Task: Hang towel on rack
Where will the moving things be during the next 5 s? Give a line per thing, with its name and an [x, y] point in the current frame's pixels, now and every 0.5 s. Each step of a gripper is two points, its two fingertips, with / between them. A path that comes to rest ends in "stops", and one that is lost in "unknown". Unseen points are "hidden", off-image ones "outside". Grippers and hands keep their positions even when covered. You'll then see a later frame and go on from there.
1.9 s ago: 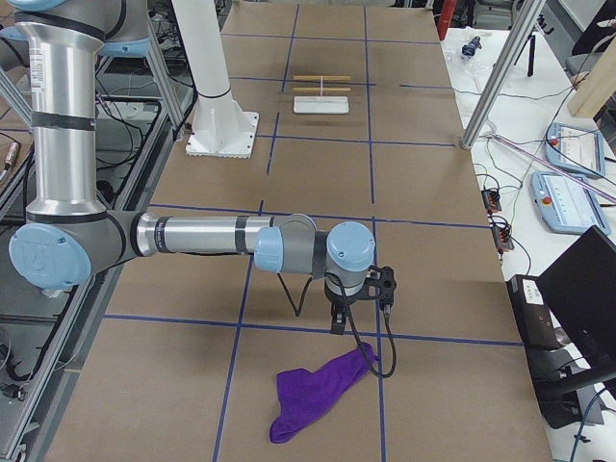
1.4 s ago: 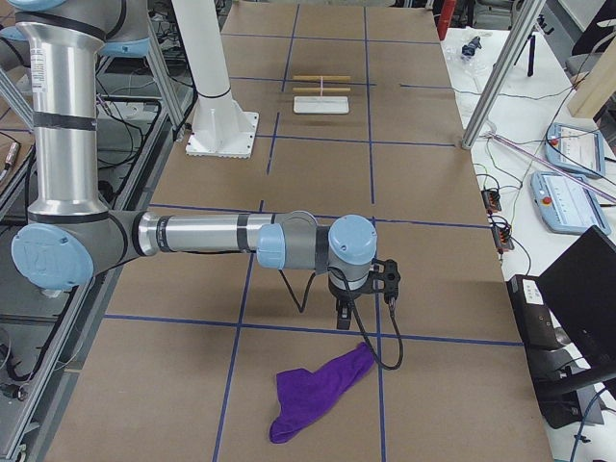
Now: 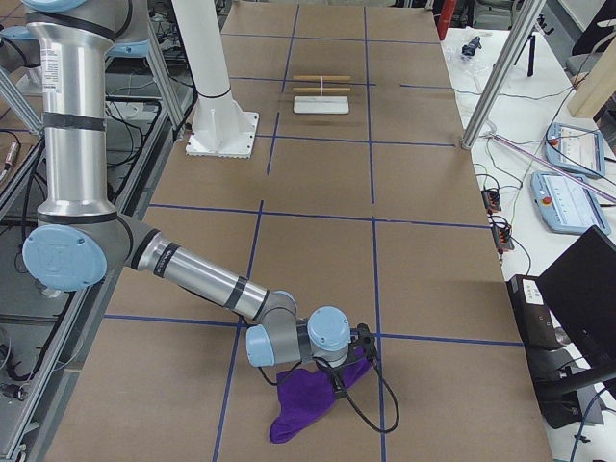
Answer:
purple towel: [318, 390] [318, 390] [318, 390] [321, 385] [339, 353] [375, 288] [400, 226] [388, 169] [375, 125] [363, 108] [353, 97]
robot's left gripper: outside outside outside outside outside outside outside [385, 11]/[385, 13] [372, 42]/[378, 37] [359, 66]/[370, 60] [362, 75]/[375, 68]
robot's right gripper: [328, 355]/[338, 388] [316, 370]/[327, 403] [314, 374]/[325, 406] [323, 383]/[326, 390] [347, 359]/[348, 362] [394, 290]/[396, 292] [414, 213]/[416, 215] [400, 149]/[401, 151] [380, 112]/[381, 114] [367, 96]/[368, 98] [354, 87]/[355, 89]

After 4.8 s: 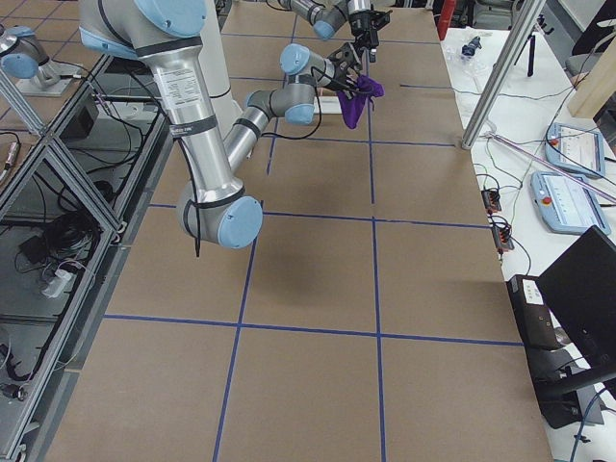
purple towel: [355, 98] [350, 95] [349, 94] [349, 93] [353, 96] [358, 102] [362, 106] [360, 104] [371, 90] [356, 86] [341, 82]
robot's left gripper: [360, 73]/[372, 66] [363, 78]/[376, 71] [358, 84]/[371, 77] [354, 88]/[365, 82] [359, 86]/[360, 86] [362, 84]/[362, 84] [365, 80]/[366, 80] [367, 78]/[367, 78] [375, 64]/[375, 64] [370, 59]/[370, 59] [345, 55]/[345, 55]
robot's right gripper: [359, 89]/[360, 91] [351, 86]/[352, 87] [350, 83]/[351, 85] [350, 82]/[351, 84] [350, 82]/[351, 84] [349, 80]/[351, 84] [341, 77]/[350, 96] [342, 102]/[351, 124] [358, 141]/[367, 164] [360, 176]/[367, 199] [349, 202]/[358, 225]

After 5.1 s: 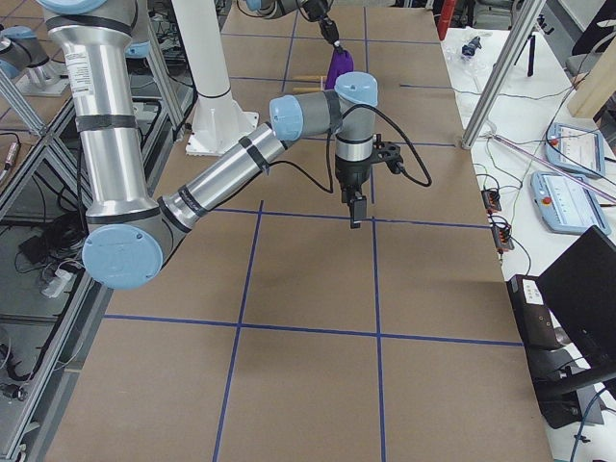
purple towel: [339, 82] [331, 79] [324, 76] [321, 76] [321, 80] [321, 86] [321, 91] stops
robot's left gripper: [341, 56]/[341, 56] [324, 52]/[324, 52] [323, 49]/[324, 49] [327, 42]/[327, 43] [329, 50]/[329, 50] [329, 52]/[329, 52] [329, 52]/[332, 60] [341, 35]/[341, 50] [360, 21]/[356, 35] [371, 4]/[367, 16] outside
robot's right gripper: [346, 203]/[355, 227] [341, 207]/[348, 232] [342, 209]/[349, 235] [337, 219]/[342, 246] [335, 224]/[338, 252] [337, 228]/[340, 257] [342, 238]/[346, 268] [340, 252]/[344, 282] [342, 269]/[345, 301] [346, 284]/[349, 318] [346, 284]/[348, 318]

